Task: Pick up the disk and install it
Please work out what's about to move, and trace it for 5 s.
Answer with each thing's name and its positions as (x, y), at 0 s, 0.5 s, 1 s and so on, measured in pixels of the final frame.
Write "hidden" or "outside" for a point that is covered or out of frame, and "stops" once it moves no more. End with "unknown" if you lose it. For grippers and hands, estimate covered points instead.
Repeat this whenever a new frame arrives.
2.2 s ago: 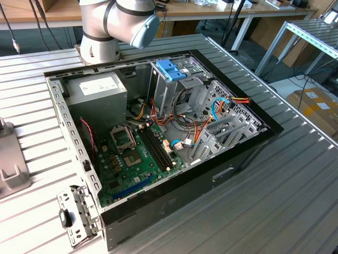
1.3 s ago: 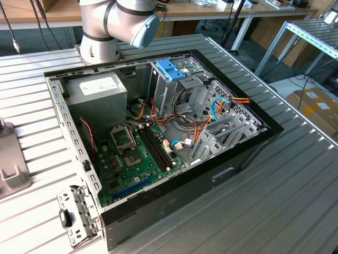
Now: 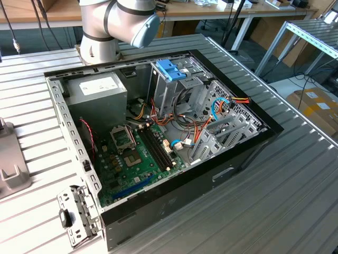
hard disk in blue caddy: (1, 55) (1, 49) (2, 44) (3, 41) (4, 38) (5, 35) (6, 33) (7, 32) (8, 31) (9, 30) (10, 30)

